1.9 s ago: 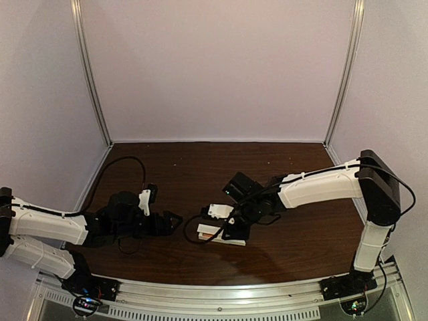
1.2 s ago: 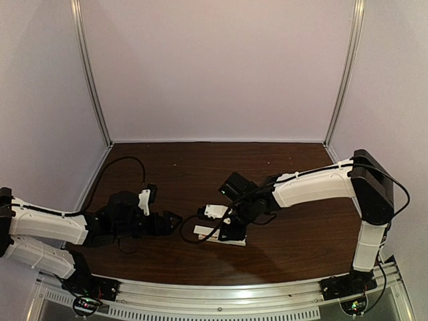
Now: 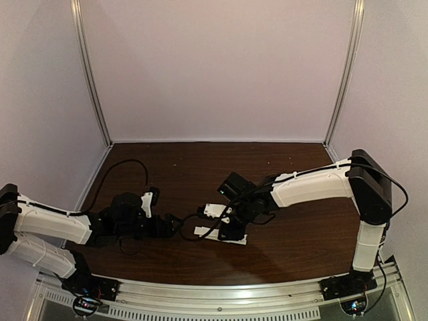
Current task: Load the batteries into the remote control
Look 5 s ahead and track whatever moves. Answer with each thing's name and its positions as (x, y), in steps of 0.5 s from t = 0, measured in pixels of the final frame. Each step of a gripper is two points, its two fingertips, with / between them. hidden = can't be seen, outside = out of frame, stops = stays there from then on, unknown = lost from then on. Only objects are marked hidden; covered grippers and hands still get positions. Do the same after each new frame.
robot's left gripper: (163, 222)/(183, 222) (169, 227)/(185, 228) (172, 224)/(188, 225) (176, 220)/(192, 221) (188, 217)/(201, 218) (199, 217)/(208, 218) (198, 223)/(207, 224) (199, 226)/(208, 228) (203, 227)/(210, 229) (205, 226)/(212, 228) (206, 226)/(215, 229)
robot's right gripper: (220, 239)/(222, 230) (223, 241)/(226, 230) (223, 240)/(226, 228) (225, 242)/(228, 231) (225, 241)/(228, 231) (225, 240)/(227, 232) (225, 241)/(227, 231) (225, 241)/(228, 231) (226, 243)/(229, 231) (227, 240)/(230, 228) (230, 241)/(233, 231)

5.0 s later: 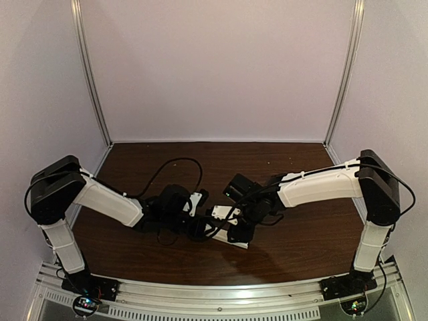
robot's left gripper: (206, 226)/(215, 229) (202, 225)/(213, 229) (201, 225)/(209, 227) (204, 226)/(210, 228) (205, 226)/(212, 229) (199, 224)/(209, 227) (191, 223)/(200, 226) (194, 225)/(202, 228) (198, 227)/(205, 230) (187, 221)/(199, 225) (189, 216)/(203, 221)
robot's right gripper: (230, 241)/(233, 231) (231, 242)/(234, 232) (232, 242)/(234, 233) (232, 242)/(234, 234) (233, 242)/(236, 234) (233, 242)/(235, 234) (233, 242)/(235, 234) (233, 243)/(236, 234) (233, 242)/(236, 234) (231, 245)/(235, 230) (235, 201)/(254, 180)

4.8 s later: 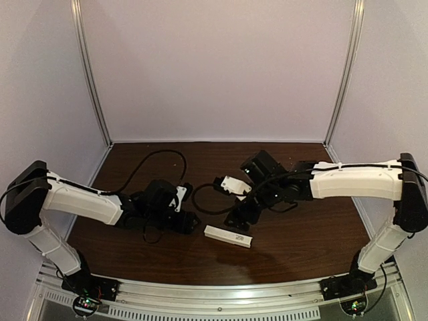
robot's left gripper: (187, 218)/(201, 223) (193, 219)/(205, 224) (199, 223)/(207, 228) (204, 225)/(211, 229) (204, 229)/(210, 232) (204, 228)/(210, 231) (205, 227)/(210, 230) (207, 227)/(210, 229) (209, 225)/(211, 225) stops
robot's right gripper: (226, 223)/(237, 202) (259, 201)/(274, 199) (258, 226)/(269, 229) (252, 232)/(260, 236) (249, 237)/(256, 240) (247, 241)/(254, 244) stops

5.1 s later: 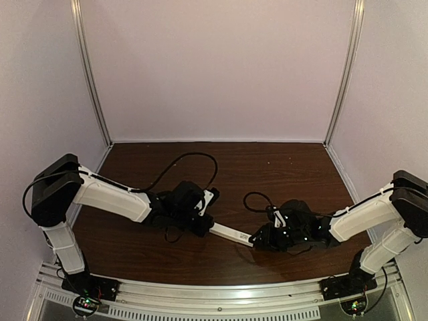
white remote control: (231, 235) (235, 235) (236, 235) (237, 235) (237, 235) (237, 235) (237, 235) (237, 235) (233, 225) (222, 190) (211, 154)
white battery cover: (232, 233) (235, 233) (237, 233) (237, 233) (237, 233) (237, 233) (237, 233) (237, 233) (234, 223) (224, 188) (214, 153)
robot's left gripper: (213, 226)/(214, 227) (215, 230)/(217, 231) (215, 230)/(217, 232) (206, 226)/(219, 236) (229, 214)/(235, 235) (196, 189)/(207, 204) (188, 183)/(200, 194) (189, 183)/(201, 194) (183, 182)/(197, 192) (170, 162)/(181, 172) (193, 161)/(194, 174)
robot's right gripper: (249, 240)/(254, 242) (253, 236)/(258, 239) (253, 236)/(258, 238) (260, 219)/(273, 225) (273, 200)/(284, 204) (250, 215)/(260, 205) (247, 238)/(252, 225) (249, 244)/(252, 232) (249, 243)/(251, 236) (230, 200)/(233, 194) (216, 174)/(219, 169)

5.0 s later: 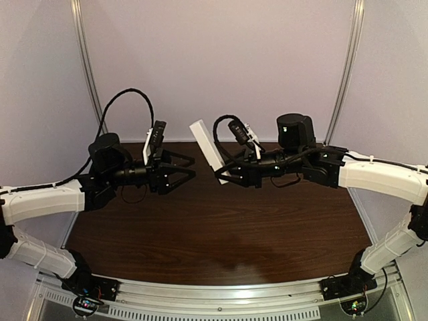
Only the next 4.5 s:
white remote control: (211, 152) (207, 153) (206, 155) (207, 161) (204, 178) (196, 215) (200, 223) (203, 227) stops
white battery cover: (213, 150) (210, 151) (209, 154) (209, 160) (207, 178) (198, 216) (201, 225) (204, 229) stops
robot's left gripper: (194, 160)/(195, 173) (202, 149)/(202, 159) (207, 152)/(205, 157) (210, 155)/(209, 159) (202, 175)/(206, 178) (194, 212)/(199, 216) (200, 220)/(205, 225) (203, 224)/(208, 230) (202, 207)/(218, 223) (154, 159)/(173, 161)
robot's right gripper: (216, 173)/(218, 168) (212, 176)/(213, 171) (211, 178)/(212, 173) (218, 181)/(223, 164) (254, 169)/(266, 153) (258, 179)/(271, 163) (260, 182)/(274, 166) (262, 182)/(276, 168) (264, 179)/(278, 167) (274, 162)/(292, 160)

